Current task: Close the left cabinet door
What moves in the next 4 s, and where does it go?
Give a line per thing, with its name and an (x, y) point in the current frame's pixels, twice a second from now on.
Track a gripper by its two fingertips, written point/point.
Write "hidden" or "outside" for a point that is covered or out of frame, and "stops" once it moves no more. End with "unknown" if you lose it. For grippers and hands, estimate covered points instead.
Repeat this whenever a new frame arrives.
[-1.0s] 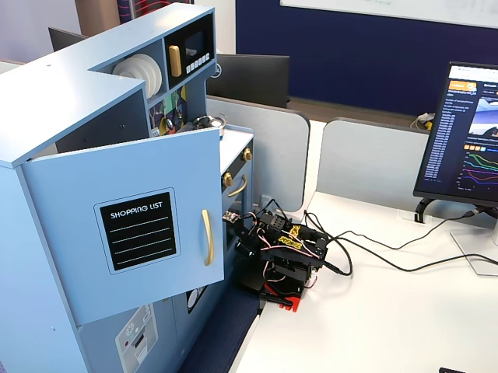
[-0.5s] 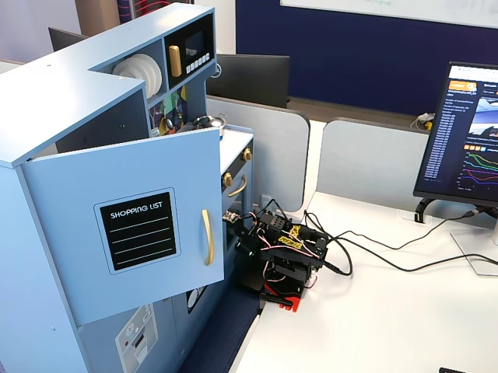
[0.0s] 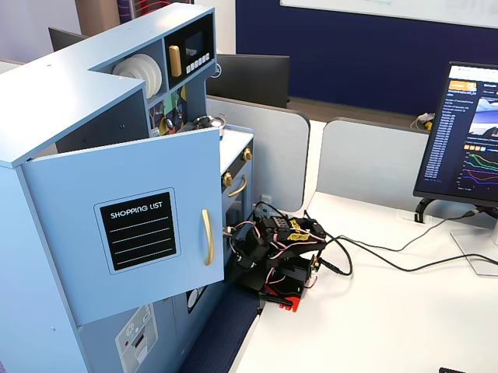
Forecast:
blue cabinet door with shopping list: (134, 224) (134, 224) (134, 224) (132, 221) (114, 209) (102, 203) stops
black robot gripper: (226, 276)/(230, 281) (234, 284)/(243, 289) (233, 279)/(244, 283) (220, 270)/(231, 276) (179, 241)/(185, 250) (163, 228)/(167, 238) (188, 238)/(190, 245) (216, 260)/(219, 265) (228, 267)/(232, 271)

